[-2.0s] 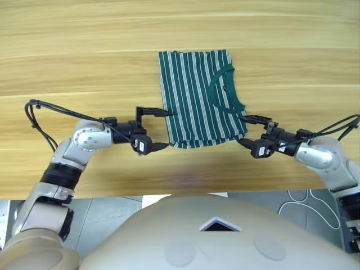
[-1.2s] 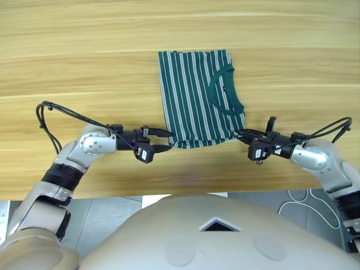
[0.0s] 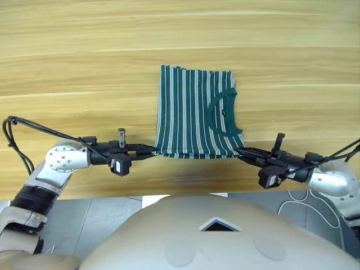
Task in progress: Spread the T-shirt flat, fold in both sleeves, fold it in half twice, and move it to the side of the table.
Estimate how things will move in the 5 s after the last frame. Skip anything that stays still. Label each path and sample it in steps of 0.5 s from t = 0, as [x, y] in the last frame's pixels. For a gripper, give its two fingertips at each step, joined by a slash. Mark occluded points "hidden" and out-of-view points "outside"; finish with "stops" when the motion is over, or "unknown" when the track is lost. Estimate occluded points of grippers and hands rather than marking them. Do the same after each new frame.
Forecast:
green striped T-shirt: [197, 113] [197, 121] [195, 105] [197, 98] [199, 92] [200, 88] [200, 87] [202, 83] [201, 83] [198, 86] [197, 88]
left gripper: [157, 149]/[156, 154] [161, 143]/[160, 149] [155, 92]/[153, 99] [148, 63]/[155, 72] [142, 33]/[156, 45] [141, 27]/[160, 48] [149, 52]/[166, 86] [160, 62]/[166, 95] [161, 65]/[163, 98] [171, 64]/[171, 98] [160, 69]/[162, 100]
right gripper: [235, 149]/[237, 156] [235, 149]/[237, 156] [235, 101]/[236, 107] [245, 83]/[238, 94] [255, 64]/[240, 80] [242, 44]/[223, 69] [202, 27]/[187, 66] [190, 33]/[181, 70] [192, 34]/[181, 70] [189, 38]/[178, 75] [192, 38]/[179, 73]

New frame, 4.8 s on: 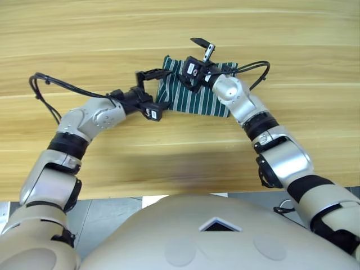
green striped T-shirt: [197, 87] [195, 88] [195, 88] [190, 90] [189, 90] [188, 90] [187, 90] [187, 89] [186, 87] [234, 75] [326, 106]
left gripper: [172, 71]/[171, 103] [141, 65]/[150, 97] [171, 64]/[172, 97] [152, 53]/[157, 87] [136, 30]/[155, 67] [123, 28]/[145, 63] [109, 31]/[134, 63] [92, 15]/[126, 42] [84, 19]/[120, 39] [84, 24]/[120, 42] [86, 35]/[120, 51]
right gripper: [190, 39]/[177, 74] [195, 37]/[181, 72] [192, 38]/[180, 73] [192, 38]/[178, 72] [191, 37]/[178, 72] [191, 37]/[177, 71] [190, 37]/[177, 71] [191, 37]/[176, 71] [181, 37]/[165, 72] [243, 28]/[219, 59] [340, 64]/[318, 88]

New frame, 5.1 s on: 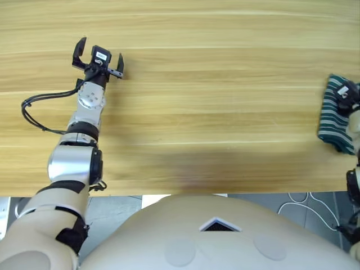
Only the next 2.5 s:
green striped T-shirt: [346, 115] [354, 121] stops
left gripper: [86, 37]/[120, 53] [94, 41]/[127, 56] [94, 48]/[127, 55] [85, 53]/[119, 52] [81, 50]/[116, 52] [82, 51]/[116, 52]
right gripper: [359, 73]/[339, 97] [359, 55]/[352, 64] [325, 27]/[311, 25] [273, 35]/[238, 36] [273, 50]/[238, 49] [274, 51]/[240, 51]

